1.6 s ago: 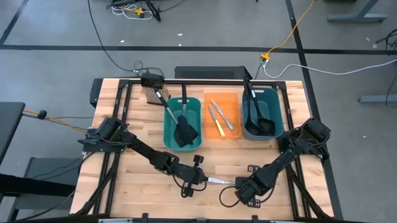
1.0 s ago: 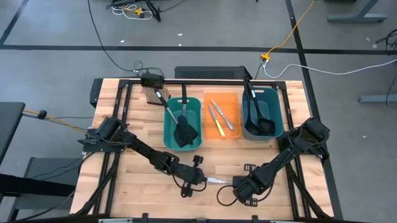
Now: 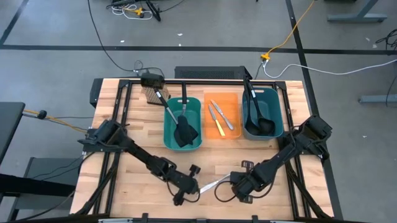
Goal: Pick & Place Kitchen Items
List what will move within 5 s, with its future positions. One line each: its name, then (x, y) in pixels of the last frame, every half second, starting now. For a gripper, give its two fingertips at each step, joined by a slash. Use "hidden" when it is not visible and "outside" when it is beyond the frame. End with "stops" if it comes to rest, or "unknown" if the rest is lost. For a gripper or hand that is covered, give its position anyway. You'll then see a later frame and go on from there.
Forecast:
robot's left gripper: (200, 190)/(200, 190) (199, 194)/(199, 194) (202, 197)/(202, 197) (200, 200)/(200, 200) (200, 198)/(199, 198) (200, 186)/(200, 186) (200, 188)/(200, 188) (198, 186)/(198, 186) (199, 187)/(199, 187) (196, 185)/(196, 185) (196, 185)/(196, 185)
robot's right gripper: (241, 185)/(241, 184) (229, 185)/(229, 185) (217, 186)/(217, 186) (223, 171)/(223, 171) (230, 179)/(230, 179) (229, 179)/(229, 178) (229, 179)/(229, 178) (229, 179)/(229, 178) (228, 179)/(228, 178) (233, 180)/(233, 175) (236, 185)/(236, 178)

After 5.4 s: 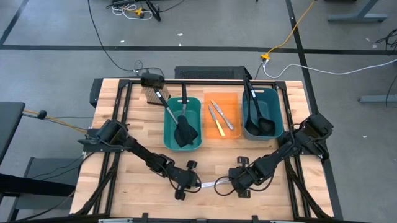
silver table knife: (215, 183) (215, 183) (215, 183) (214, 174) stops
robot's left gripper: (197, 184)/(197, 184) (198, 184)/(197, 184) (199, 184)/(199, 185) (201, 183)/(200, 184) (204, 174)/(203, 175) (200, 171)/(200, 172) (201, 171)/(201, 171) (202, 168)/(201, 168) (198, 169)/(198, 169) stops

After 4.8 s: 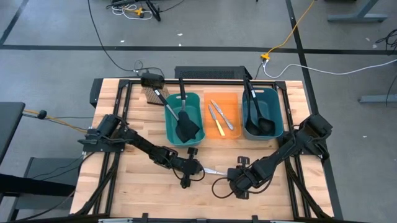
silver table knife: (215, 172) (215, 171) (215, 171) (215, 170) (215, 170) (215, 169) (215, 168) (215, 167) (215, 167) stops
robot's left gripper: (198, 170)/(198, 170) (199, 170)/(199, 170) (199, 171)/(199, 172) (199, 171)/(199, 171) (199, 171)/(199, 171) (199, 171)/(199, 171) (201, 168)/(200, 170) stops
robot's right gripper: (235, 183)/(236, 176) (236, 180)/(237, 172) (237, 176)/(238, 168) (237, 175)/(238, 169) (237, 172)/(237, 169) (237, 172)/(237, 169) (236, 171)/(236, 168) (236, 170)/(236, 166) (236, 168)/(236, 165) stops

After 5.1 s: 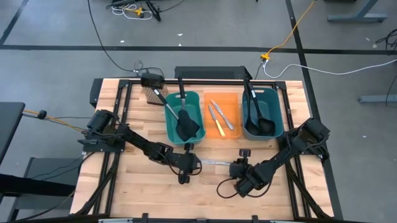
silver table knife: (215, 163) (215, 162) (217, 161) (217, 161) (216, 164) (215, 164) (215, 165) (215, 166) (215, 167) (218, 166) (225, 152)
robot's left gripper: (202, 164)/(201, 168) (201, 157)/(200, 165) (199, 156)/(199, 164) (200, 158)/(200, 165) (199, 164)/(199, 164) (199, 164)/(199, 164) (199, 164)/(199, 164) (199, 164)/(199, 165) (196, 166)/(195, 170) (181, 158)/(181, 159) (168, 138)/(168, 139)
robot's right gripper: (235, 165)/(236, 162) (235, 164)/(236, 161) (235, 163)/(236, 160) (234, 164)/(234, 161) (232, 167)/(232, 165) (226, 174)/(227, 167) (229, 169)/(229, 163) (228, 167)/(228, 166) (230, 169)/(230, 168) (226, 171)/(226, 170) (227, 154)/(228, 153)

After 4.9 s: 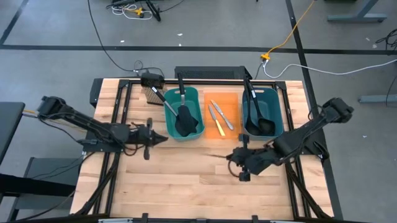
silver table knife: (222, 157) (236, 132) (249, 119) (260, 105) (255, 94) (229, 100) (222, 106) (220, 107) (218, 108) (217, 109) (216, 111)
robot's right gripper: (227, 160)/(227, 159) (238, 136)/(238, 135) (252, 123)/(252, 122) (255, 118)/(255, 117) (256, 104)/(256, 103) (239, 111)/(240, 110) (236, 117)/(237, 116) (228, 116)/(228, 116) (230, 117)/(231, 116) (230, 118)/(230, 118) (229, 122)/(230, 121)

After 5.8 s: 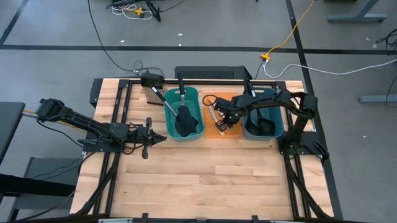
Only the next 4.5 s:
robot's left gripper: (167, 138)/(167, 139) (167, 138)/(167, 139) (167, 138)/(167, 139) (167, 136)/(167, 136) (170, 124)/(170, 124) (166, 114)/(166, 115) (151, 118)/(151, 118) (152, 123)/(152, 123) (154, 125)/(154, 125) (154, 126)/(154, 127)
robot's right gripper: (227, 125)/(228, 124) (225, 126)/(227, 124) (225, 116)/(227, 114) (238, 99)/(238, 98) (263, 107)/(263, 106) (276, 122)/(276, 122) (269, 122)/(269, 121) (259, 120)/(259, 120) (254, 123)/(254, 123) (252, 122)/(252, 122)

